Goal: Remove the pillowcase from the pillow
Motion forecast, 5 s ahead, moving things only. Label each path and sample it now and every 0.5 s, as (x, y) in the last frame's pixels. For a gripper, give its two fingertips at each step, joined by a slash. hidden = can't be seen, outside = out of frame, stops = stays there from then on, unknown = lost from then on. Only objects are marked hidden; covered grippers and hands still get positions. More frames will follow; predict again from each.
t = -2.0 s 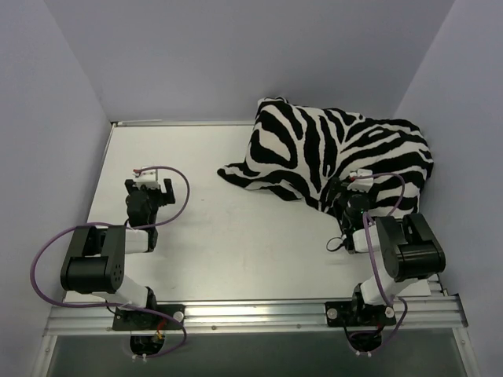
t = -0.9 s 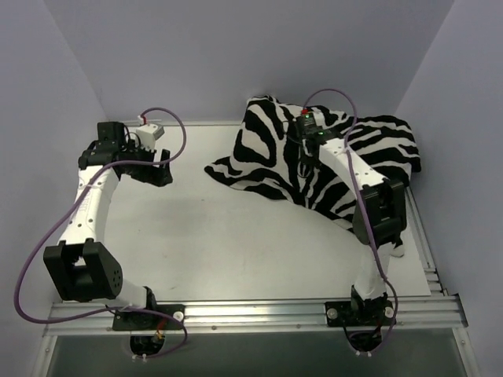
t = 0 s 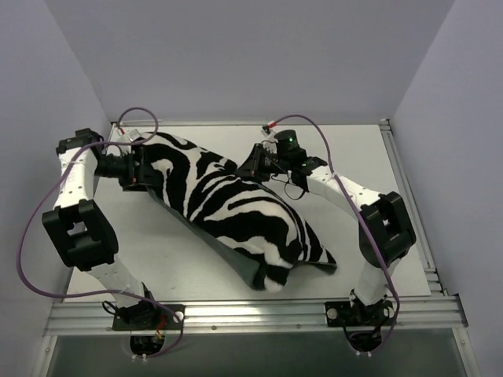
white pillow: (232, 207) (234, 194) (190, 184) (188, 196) (197, 205) (201, 201) (204, 187) (204, 187) (204, 187) (208, 180) (223, 169)
zebra and grey pillowcase: (233, 208) (234, 197) (189, 188) (186, 200) (196, 208) (199, 203) (203, 191) (203, 191) (203, 191) (207, 185) (225, 175)
robot's left gripper: (153, 189)/(166, 184) (188, 166)/(192, 165) (193, 121)/(193, 121) (214, 131)/(221, 134) (196, 102)/(217, 113) (138, 174)/(161, 184) (192, 184)/(204, 210) (185, 211)/(189, 234) (180, 209)/(182, 218) (183, 199)/(184, 201) (217, 174)/(218, 175)
robot's right gripper: (233, 175)/(233, 175) (248, 168)/(250, 169) (198, 170)/(202, 186) (270, 130)/(288, 142) (251, 177)/(276, 181) (246, 179)/(246, 179) (275, 110)/(289, 116) (258, 187)/(280, 185) (242, 244)/(262, 237) (263, 211)/(263, 211) (294, 142)/(312, 145)

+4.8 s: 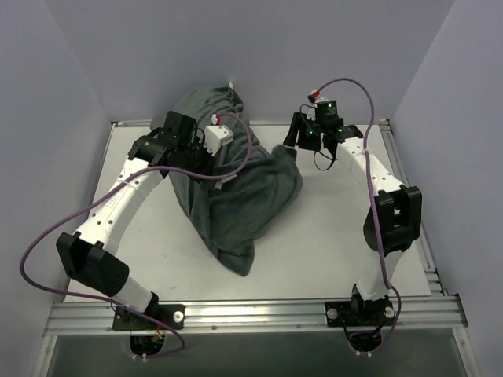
white pillow: (224, 169) (222, 171) (221, 171) (221, 170) (220, 168) (215, 167) (211, 166) (212, 165) (209, 167) (204, 172) (197, 177)
zebra and grey pillowcase: (226, 174) (223, 178) (222, 179) (223, 176) (223, 173) (218, 172) (215, 171) (215, 170) (209, 171) (203, 175) (195, 179)
robot's left gripper: (211, 177)/(212, 178) (221, 170)/(222, 171) (219, 166)/(220, 166) (197, 156)/(198, 156) (175, 152)/(197, 161) (245, 159)/(256, 182) (244, 180)/(254, 205) (248, 186)/(248, 186) (227, 159)/(227, 159) (206, 153)/(206, 153) (213, 164)/(213, 164)
robot's right gripper: (284, 142)/(296, 144) (236, 176)/(258, 171) (228, 202)/(230, 201) (281, 228)/(281, 228) (278, 218)/(278, 218) (276, 217)/(277, 217) (277, 217)/(277, 217) (284, 212)/(284, 212) (306, 187)/(306, 187) (293, 198)/(293, 198) (290, 168)/(309, 170)

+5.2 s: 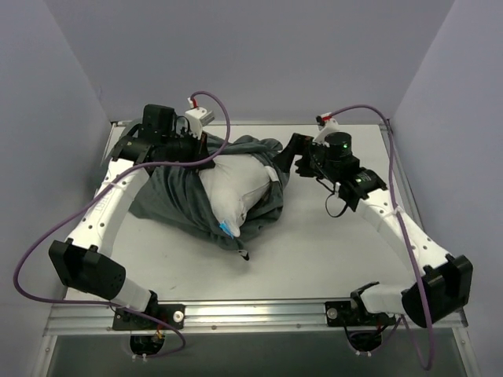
white pillow: (193, 179) (193, 179) (196, 174) (206, 176) (200, 173) (196, 173) (197, 172) (203, 170) (228, 167) (259, 168) (259, 183)
zebra and grey pillowcase: (191, 181) (191, 181) (185, 178) (194, 180) (188, 175) (187, 175) (186, 174) (188, 170) (195, 172) (198, 176) (201, 186)
robot's left gripper: (214, 165)/(215, 165) (213, 168)/(213, 169) (195, 151)/(195, 151) (227, 153)/(228, 153) (237, 158)/(237, 158) (234, 158)/(235, 158) (206, 134)/(225, 146) (182, 173)/(193, 179) (173, 164)/(173, 164) (163, 170)/(164, 170) (148, 181)/(167, 188)
robot's right gripper: (273, 160)/(293, 162) (279, 163)/(279, 163) (276, 172)/(278, 173) (323, 143)/(343, 154) (259, 170)/(276, 185) (240, 179)/(245, 183) (256, 177)/(257, 177) (256, 183)/(257, 183) (302, 168)/(303, 169) (336, 158)/(337, 159) (336, 182)/(337, 183)

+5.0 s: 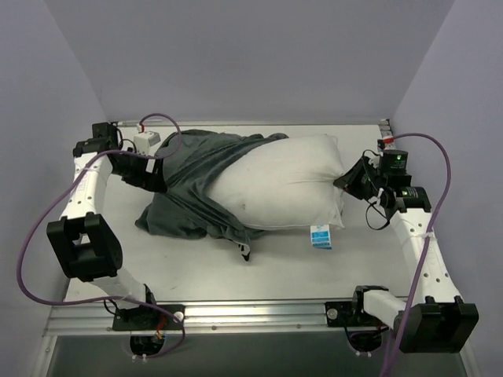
white pillow: (259, 184) (267, 188) (267, 186) (234, 189) (200, 190) (202, 185) (211, 179) (220, 163) (258, 160) (293, 166) (292, 179)
zebra and grey pillowcase: (201, 187) (214, 196) (215, 194) (186, 188) (160, 178) (169, 168) (181, 166) (193, 157) (202, 152) (185, 148) (145, 166)
robot's left gripper: (148, 184)/(166, 191) (107, 167)/(126, 180) (146, 222)/(161, 241) (147, 218)/(147, 219) (50, 155)/(50, 155) (98, 136)/(99, 136) (110, 135)/(111, 135) (116, 139)/(117, 139) (85, 117)/(86, 117) (9, 87)/(10, 86) outside
robot's right gripper: (336, 182)/(337, 183) (341, 183)/(342, 183) (340, 182)/(341, 183) (350, 182)/(351, 183) (388, 164)/(388, 164) (232, 231)/(252, 206) (230, 227)/(247, 204) (248, 196)/(249, 195) (357, 176)/(358, 176) (367, 179)/(368, 180) (396, 191)/(396, 191)

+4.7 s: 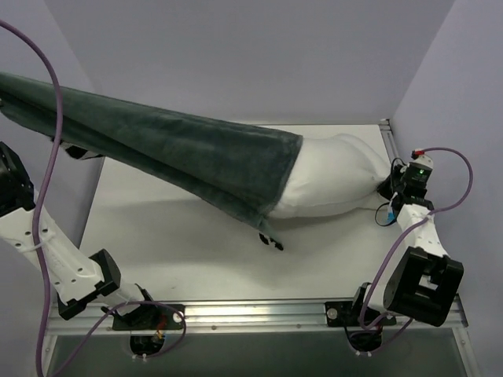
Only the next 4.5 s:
white pillow: (299, 173) (286, 184) (218, 180) (173, 175) stops
zebra and grey pillowcase: (169, 151) (124, 180) (105, 169) (119, 169) (123, 187) (148, 186) (325, 148) (360, 129) (317, 154) (306, 175)
robot's left gripper: outside (30, 71)/(31, 71) (72, 55)/(72, 55) (101, 65)/(102, 65) (126, 93)/(127, 93) (117, 95)/(141, 101) (111, 100)/(140, 109) (111, 109)/(139, 115) (107, 129)/(137, 132) (104, 194)/(133, 192)
robot's right gripper: (381, 185)/(381, 185) (377, 184)/(378, 184) (259, 144)/(265, 144) (232, 135)/(257, 129) (131, 139)/(158, 116) (146, 148)/(147, 147) (381, 92)/(383, 93) (324, 138)/(326, 139) (332, 125)/(357, 133) (343, 178)/(370, 189)

